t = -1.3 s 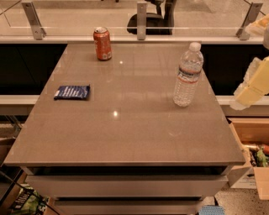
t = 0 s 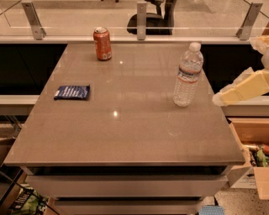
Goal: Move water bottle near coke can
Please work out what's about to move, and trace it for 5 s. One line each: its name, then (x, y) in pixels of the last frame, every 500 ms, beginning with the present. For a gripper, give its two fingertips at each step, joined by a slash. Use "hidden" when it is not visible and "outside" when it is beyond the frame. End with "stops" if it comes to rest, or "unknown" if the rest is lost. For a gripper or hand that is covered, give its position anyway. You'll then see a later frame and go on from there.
clear plastic water bottle: (188, 75) (188, 75) (188, 75) (188, 75) (188, 75) (188, 75) (188, 75) (188, 75) (189, 73) (185, 68) (181, 62)
robot gripper with yellow fingers: (215, 100)/(251, 40) (207, 100)/(244, 46) (199, 100)/(237, 51) (192, 98)/(230, 55) (188, 94)/(223, 54) (183, 89)/(216, 53) (181, 83)/(205, 56) (181, 76)/(196, 60) (181, 74)/(192, 62) (178, 68)/(189, 55) (175, 61)/(186, 48)

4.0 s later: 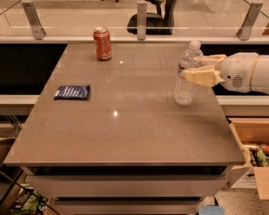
clear plastic water bottle: (189, 73) (185, 68) (181, 62) (175, 55) (166, 47) (160, 39) (153, 33) (148, 30) (143, 29) (138, 30) (133, 31)
robot gripper with yellow fingers: (181, 74)/(192, 62) (178, 68)/(189, 55) (175, 61)/(186, 48) (169, 55)/(181, 40) (161, 46)/(173, 31) (154, 38)/(165, 24) (147, 33)/(158, 19) (141, 29)/(151, 16) (137, 28)/(147, 16) (132, 28)/(142, 16) (127, 29)/(137, 18)

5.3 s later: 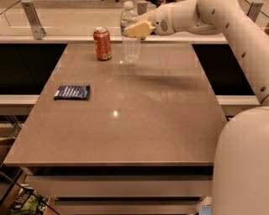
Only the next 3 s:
clear plastic water bottle: (130, 33) (125, 35) (120, 36) (121, 38) stops
robot gripper with yellow fingers: (124, 31)/(134, 20) (119, 33)/(129, 22) (115, 35)/(124, 24) (115, 38)/(125, 26) stops

